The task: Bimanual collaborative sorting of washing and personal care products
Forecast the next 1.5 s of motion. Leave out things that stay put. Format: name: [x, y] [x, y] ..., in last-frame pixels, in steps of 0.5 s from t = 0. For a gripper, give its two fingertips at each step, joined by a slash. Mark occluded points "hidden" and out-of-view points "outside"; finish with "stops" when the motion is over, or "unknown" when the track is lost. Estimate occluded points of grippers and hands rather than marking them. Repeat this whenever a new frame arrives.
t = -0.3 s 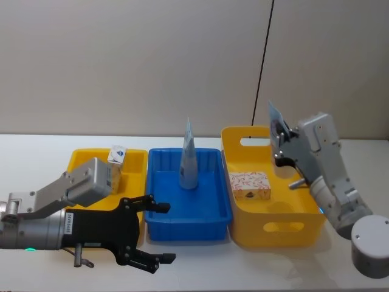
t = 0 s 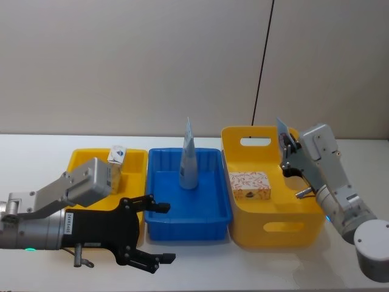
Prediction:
pale blue cleanser tube: [290, 156] [297, 189] [306, 212] [306, 211]
robot's right gripper: [287, 136]/[288, 135] [287, 144]/[297, 139] [274, 146]/[301, 131] [268, 125]/[306, 110]

